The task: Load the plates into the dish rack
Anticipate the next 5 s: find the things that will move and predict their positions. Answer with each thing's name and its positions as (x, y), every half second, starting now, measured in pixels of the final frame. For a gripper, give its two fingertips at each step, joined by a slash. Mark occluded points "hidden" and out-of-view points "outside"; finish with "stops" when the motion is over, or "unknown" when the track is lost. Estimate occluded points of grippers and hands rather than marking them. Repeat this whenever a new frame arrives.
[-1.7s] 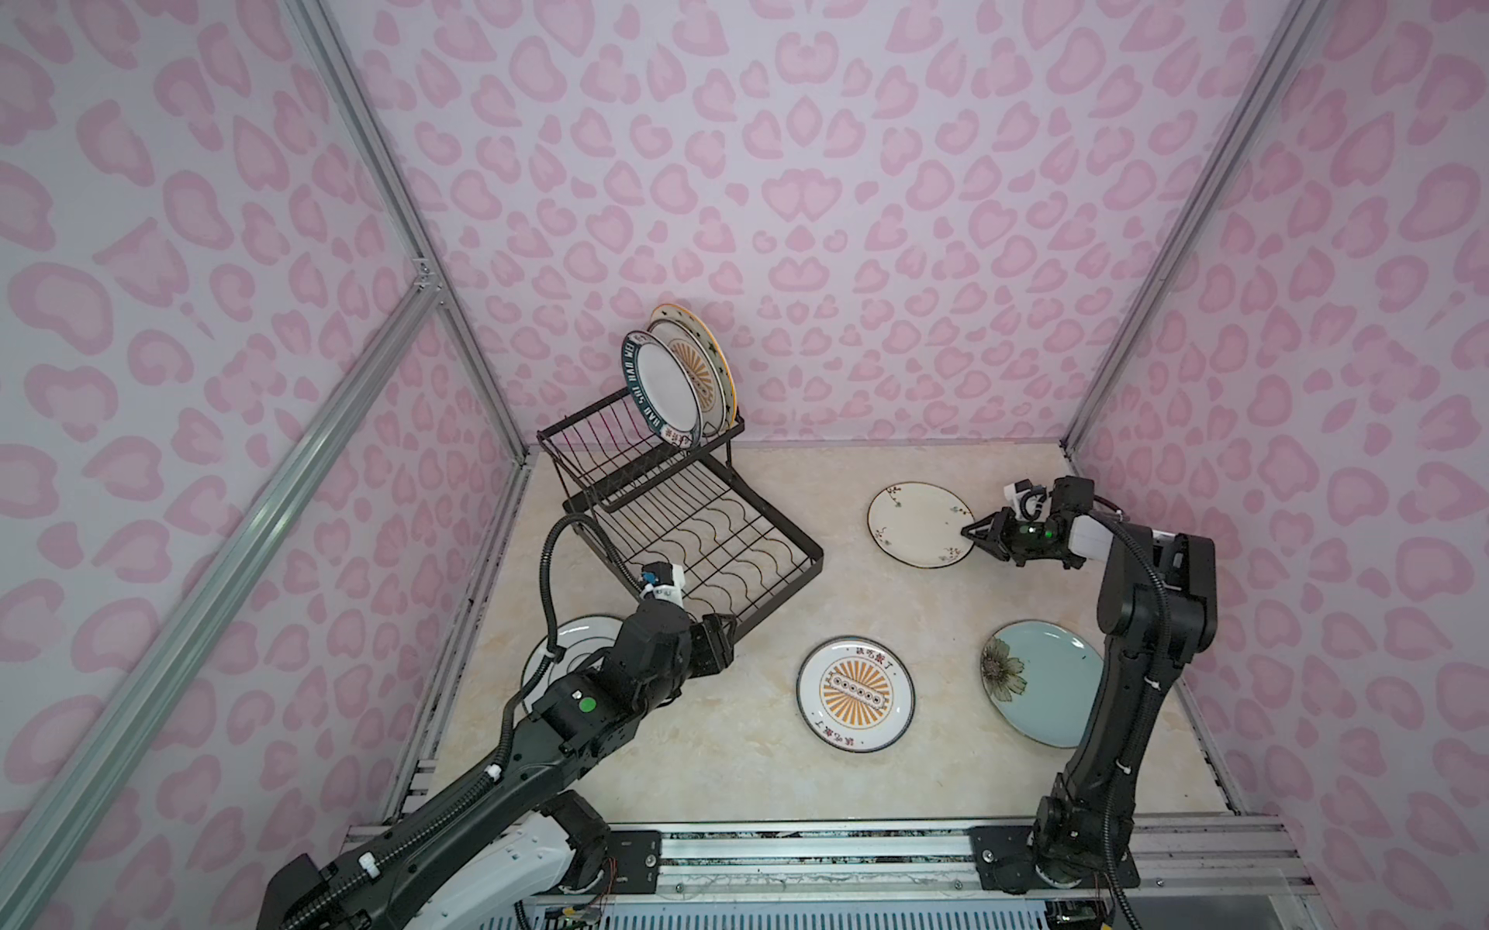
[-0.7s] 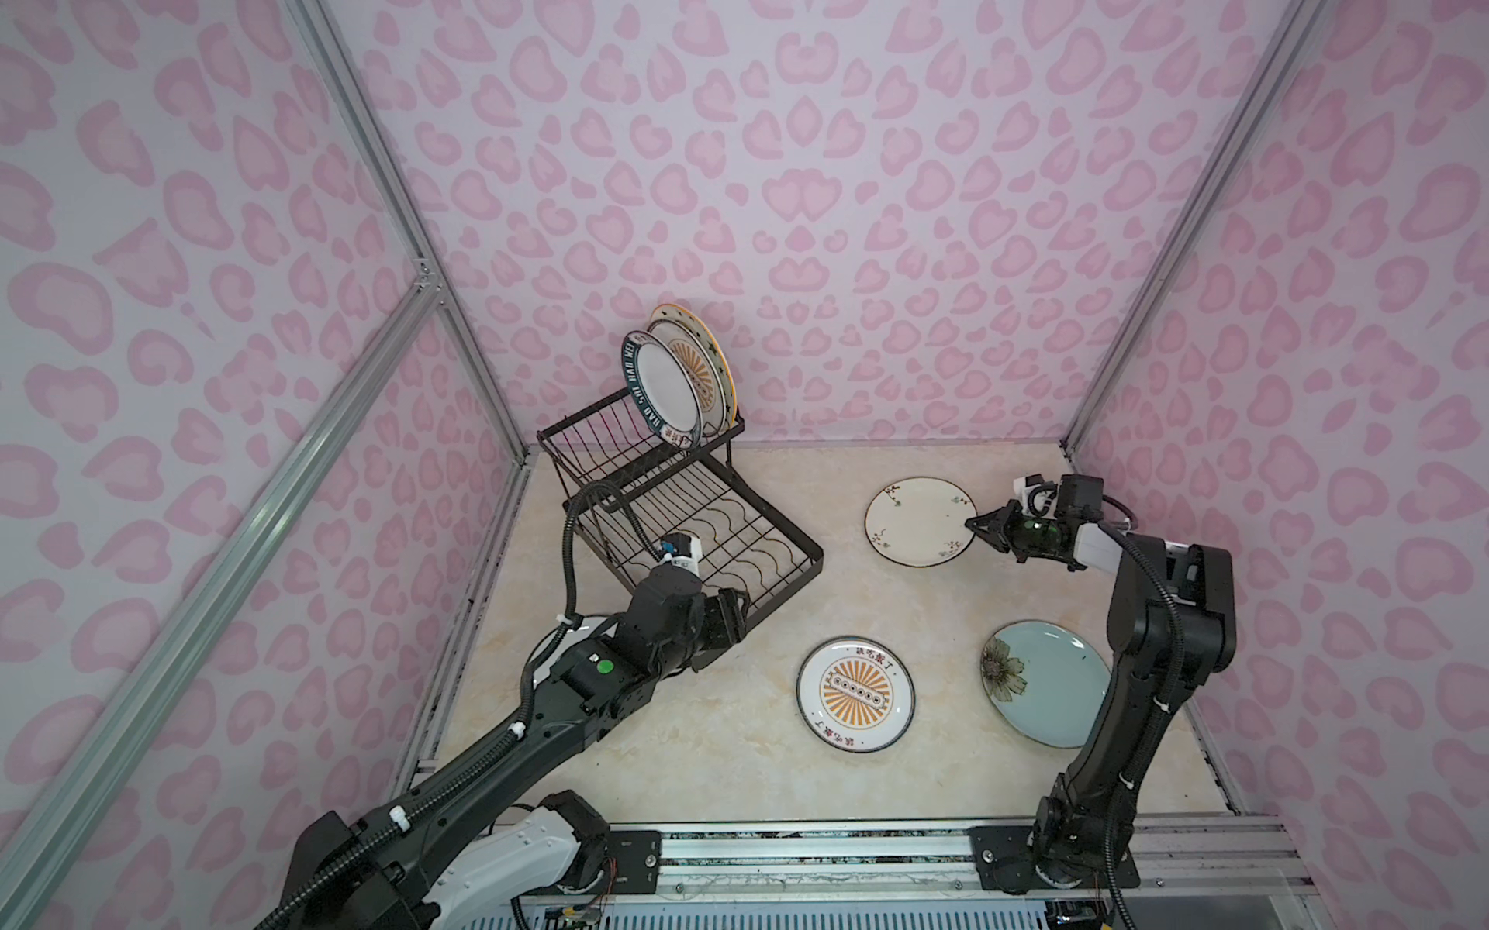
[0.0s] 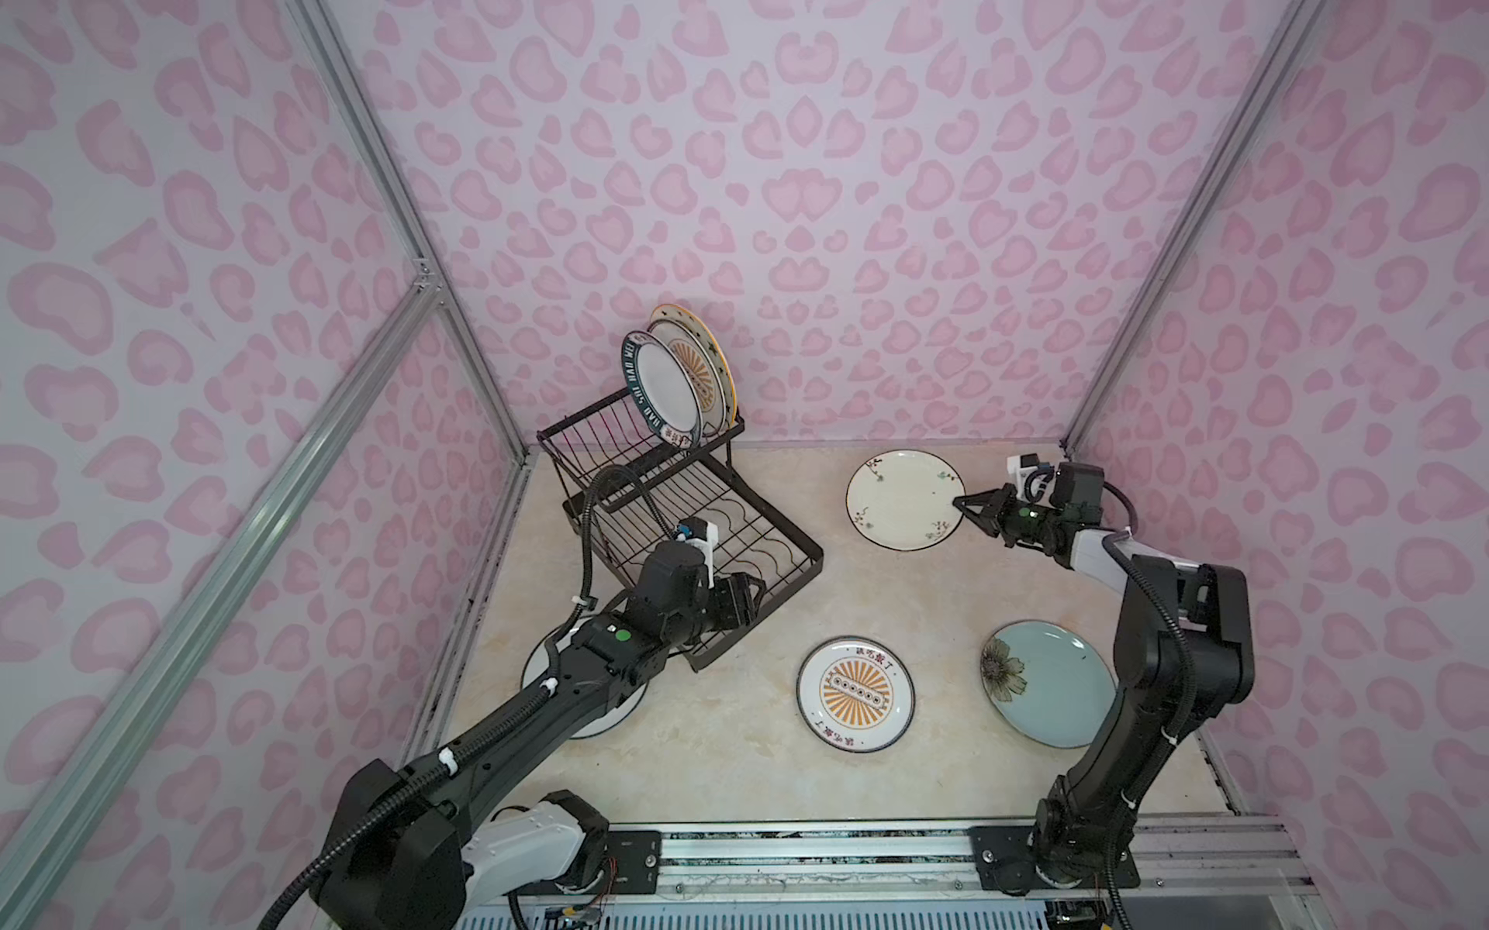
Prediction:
cream floral plate: (905, 500) (847, 523) (805, 539) (785, 544) (779, 545) (779, 539) (776, 538) (775, 536) (772, 532) (775, 523) (783, 511)
robot's left gripper: (731, 590)/(764, 586) (730, 582)/(762, 576) (725, 580)/(753, 572) (726, 575)/(751, 567) (729, 571)/(745, 565) (736, 555)/(738, 553) (734, 550)/(736, 549) (731, 547)/(733, 546) (727, 544)/(729, 543) (719, 549)/(735, 543) (698, 553)/(724, 546)
robot's right gripper: (954, 502)/(954, 502) (892, 509)/(893, 509) (853, 521)/(853, 521) (837, 528)/(837, 529) (828, 529)/(828, 529) (828, 527)/(828, 527) (823, 524)/(825, 528) (810, 525)/(812, 530) (806, 526)/(806, 527) (806, 525)/(806, 526) (821, 508)/(821, 509)

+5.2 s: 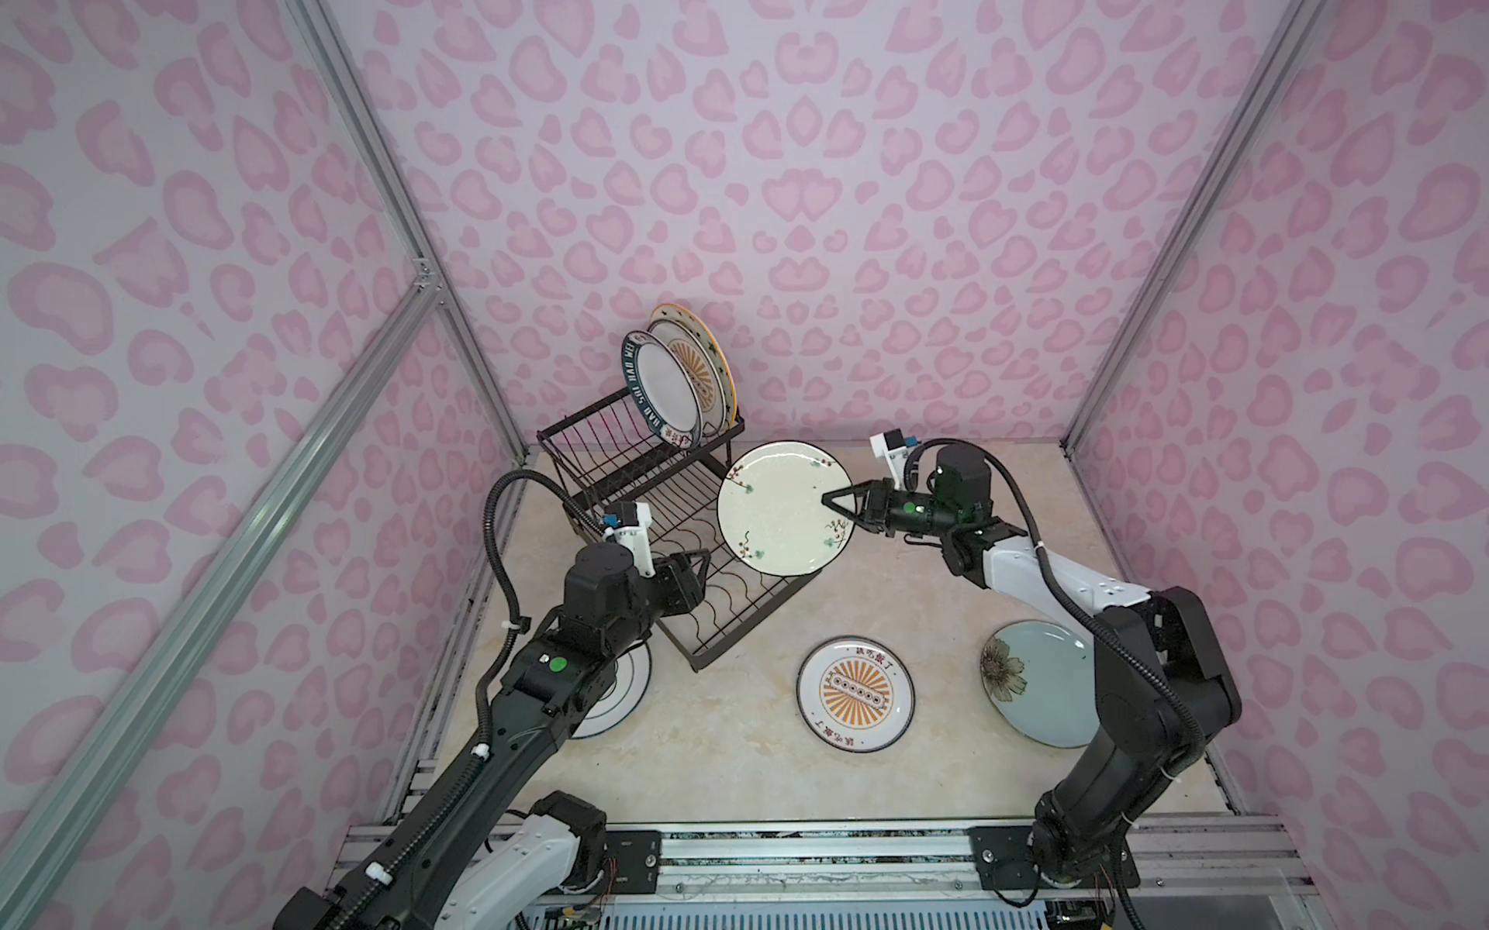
cream floral plate: (786, 507) (793, 470) (763, 425) (712, 407) (691, 399) (683, 395) (673, 384) (660, 381) (651, 381) stops
robot's left gripper: (679, 559)/(708, 554) (648, 604)/(678, 596) (651, 616)/(677, 607) (651, 621)/(678, 612) (648, 625)/(674, 616) (647, 628)/(673, 618) stops
robot's right gripper: (825, 498)/(825, 499) (833, 457)/(834, 458) (803, 414)/(805, 414) (751, 392)/(753, 391) (726, 385)/(729, 384) (717, 383)/(720, 382) (704, 377)/(707, 376) (677, 371)/(680, 370) (657, 381)/(660, 379) (658, 380)/(661, 379) (673, 366)/(676, 364)

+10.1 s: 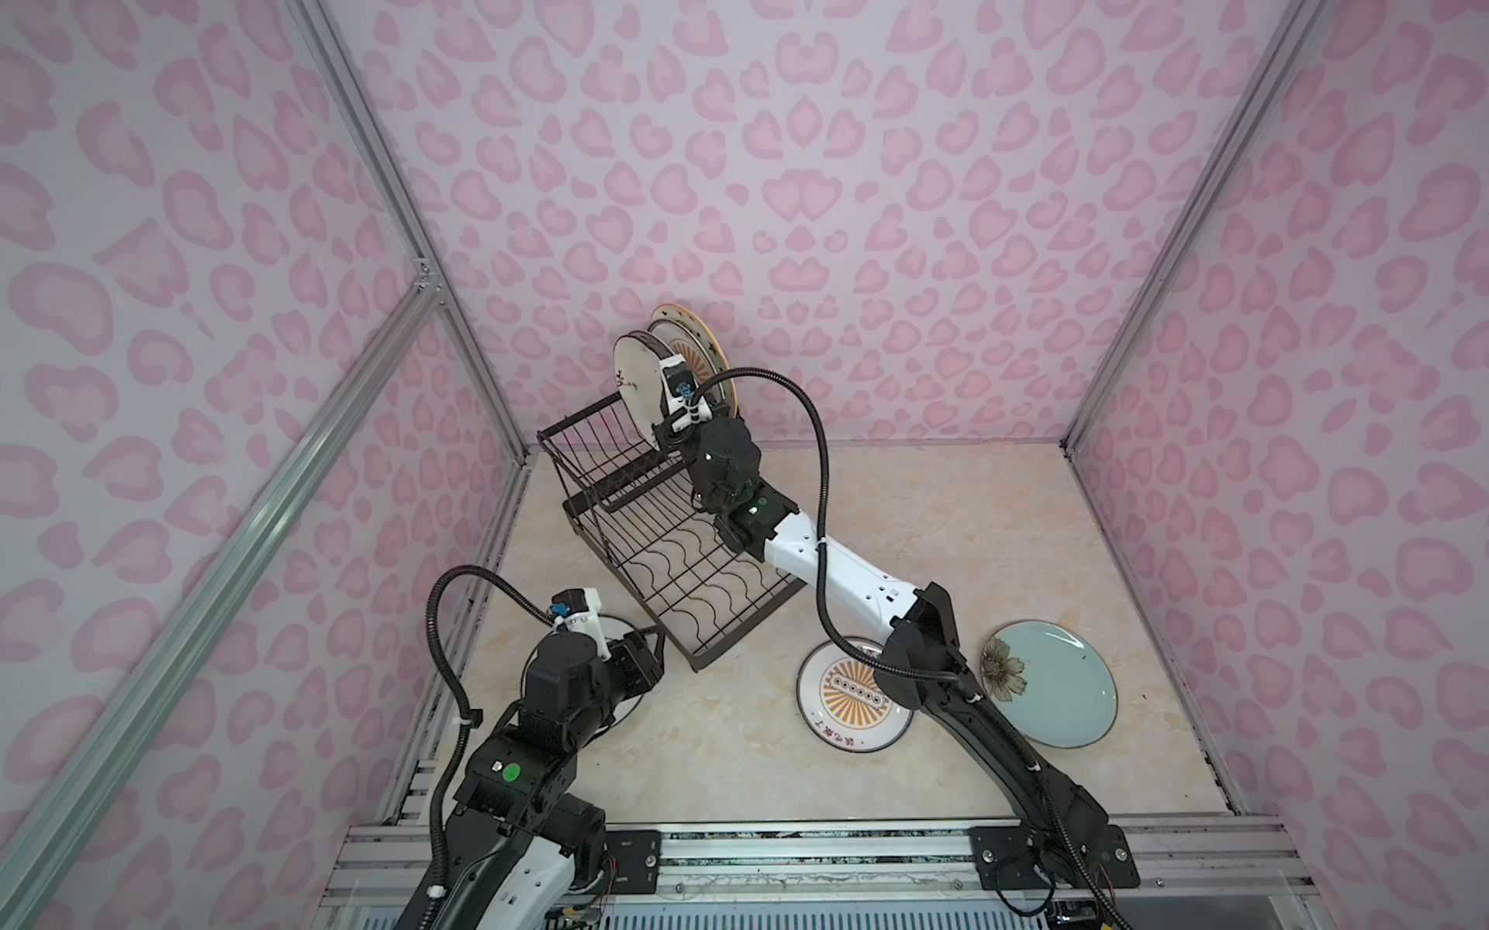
robot's left gripper: (634, 640)/(662, 629) (633, 633)/(661, 622) (632, 627)/(661, 617) (640, 616)/(668, 605) (671, 607)/(697, 598) (716, 639)/(742, 633) (727, 654)/(754, 649) (746, 648)/(771, 644) (748, 647)/(774, 643) stops
robot's right gripper: (662, 377)/(673, 373) (657, 369)/(678, 362) (665, 360)/(692, 349) (722, 344)/(751, 333) (820, 428)/(844, 421) (863, 545)/(882, 542) (878, 619)/(894, 621) (896, 658)/(912, 662) (901, 683)/(914, 687) (898, 682)/(904, 684) (900, 663)/(901, 664)

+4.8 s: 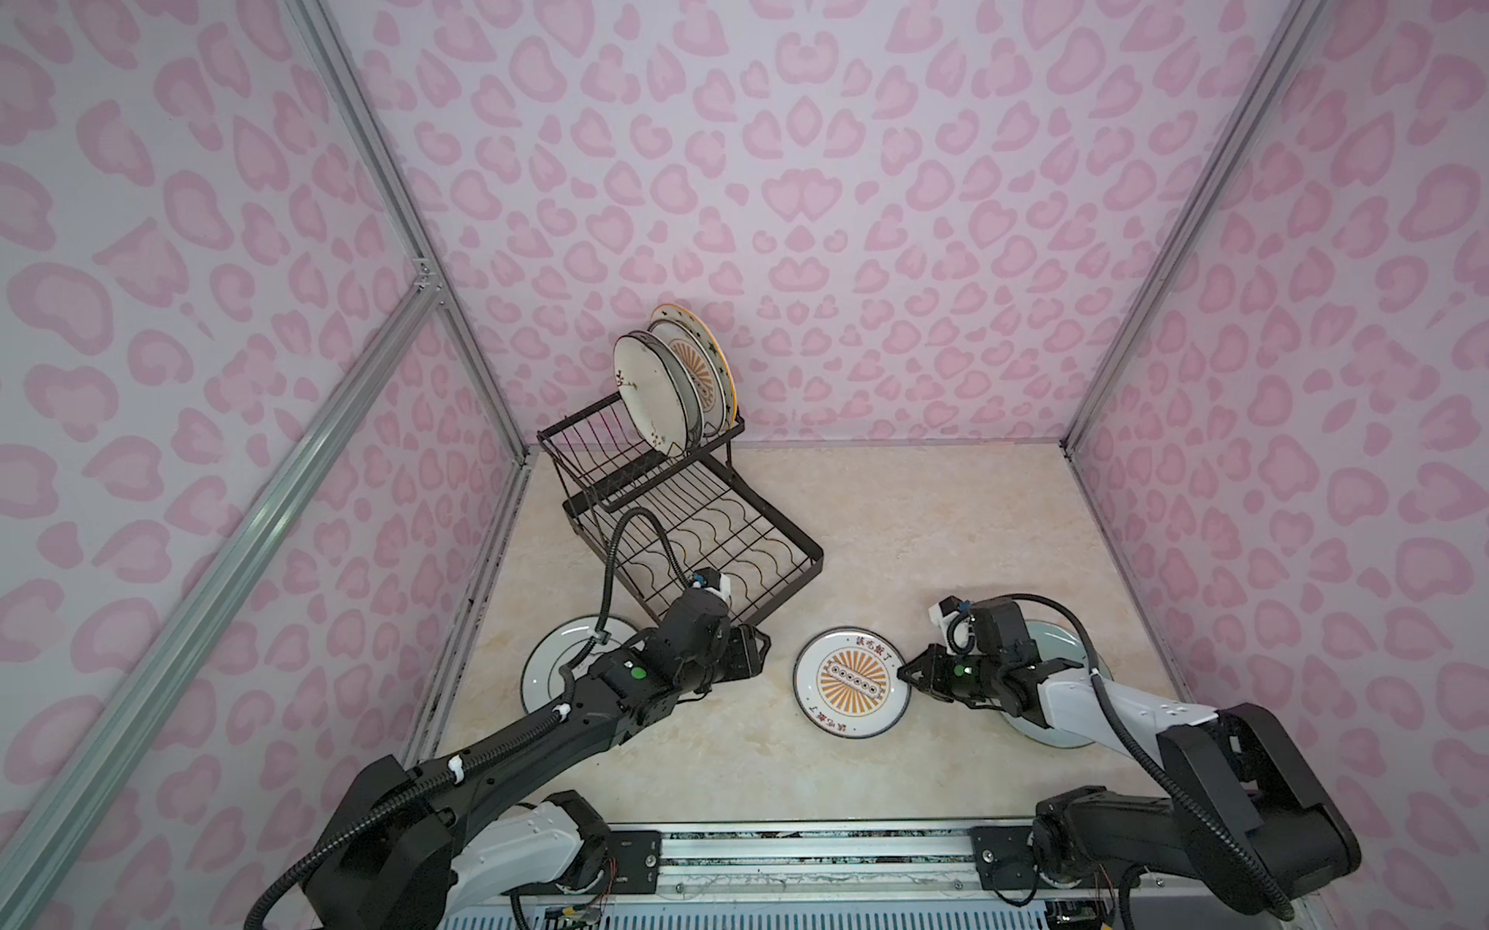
white plate with orange sunburst: (852, 681) (856, 653) (861, 598) (849, 563) (799, 561) (770, 564) (756, 571) stops
robot's left gripper: (744, 645)/(770, 642) (746, 624)/(773, 620) (732, 614)/(762, 609) (731, 616)/(758, 610) (729, 607)/(754, 601) (718, 600)/(740, 595) (716, 596)/(728, 593) (718, 588)/(720, 587) stops
robot's right gripper: (900, 674)/(902, 675) (903, 643)/(904, 643) (910, 591)/(911, 592) (899, 560)/(899, 561) (846, 555)/(847, 555) (821, 555)/(821, 555) (805, 559)/(805, 559) (803, 560)/(804, 560) (793, 563)/(797, 565) (778, 566)/(781, 568) (777, 565)/(778, 566)

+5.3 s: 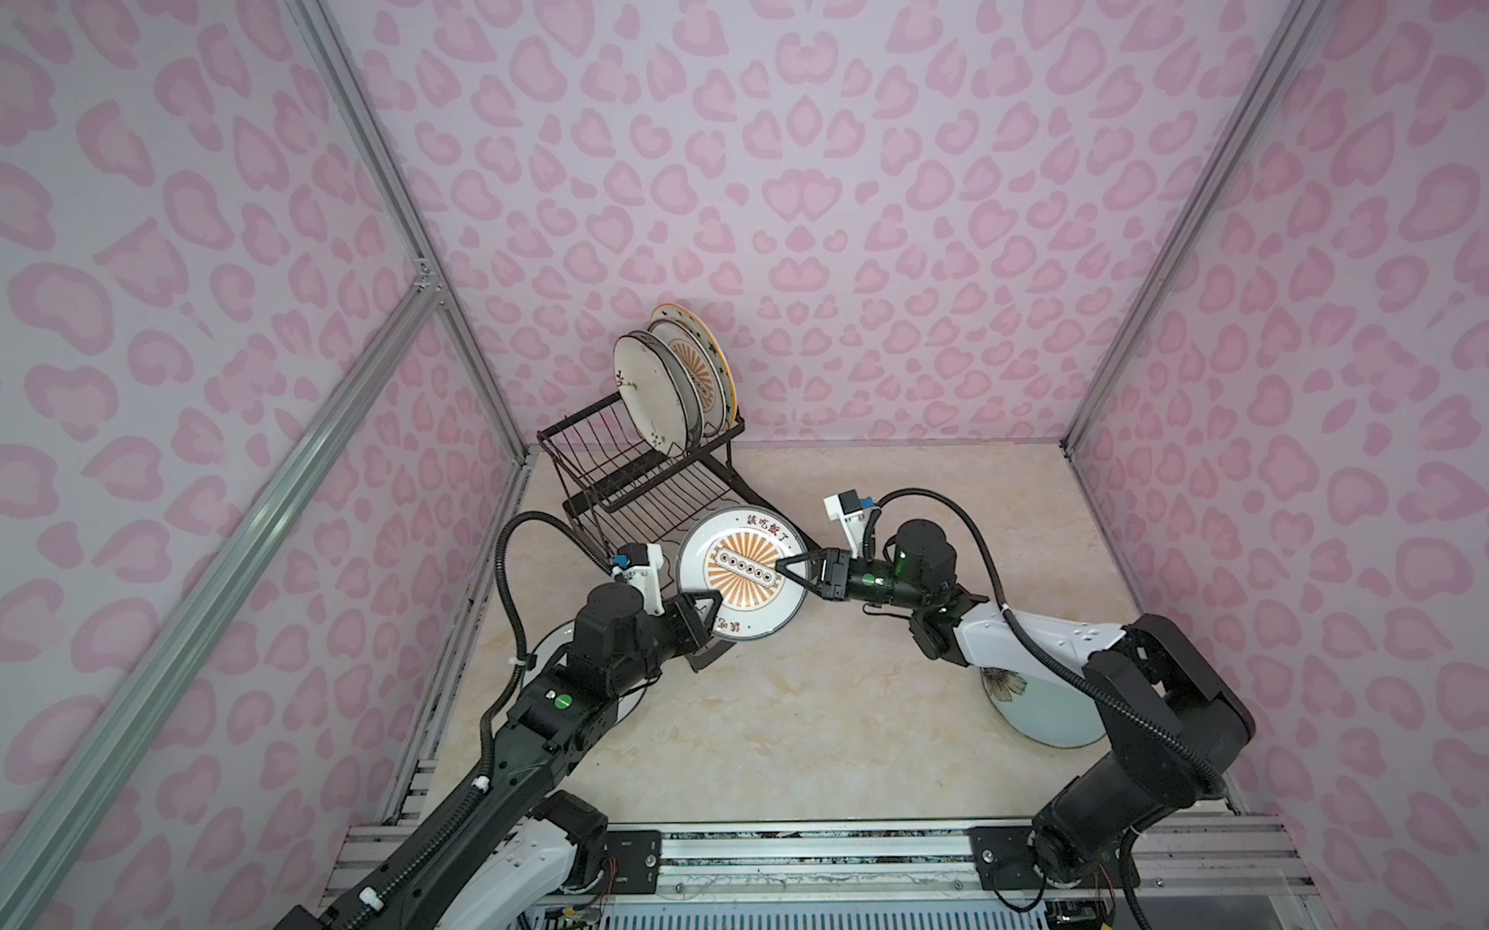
white plate with orange sunburst: (744, 574) (758, 553) (765, 484) (729, 421) (687, 391) (662, 384) (644, 383) (630, 386) (630, 391) (631, 398) (633, 405)
robot's left gripper: (705, 600)/(720, 596) (693, 601)/(716, 594) (659, 628)/(685, 617) (645, 643)/(672, 629) (638, 644)/(666, 631) (637, 645)/(666, 632) (633, 641)/(663, 630) (627, 649)/(658, 638) stops
robot's right gripper: (778, 565)/(778, 565) (792, 549)/(792, 549) (803, 482)/(803, 482) (770, 413)/(771, 413) (720, 390)/(722, 390) (689, 381)/(691, 380) (673, 378)/(675, 377) (657, 385)/(659, 384) (653, 395)/(655, 395) (653, 402)/(654, 401) (655, 409)/(657, 408)

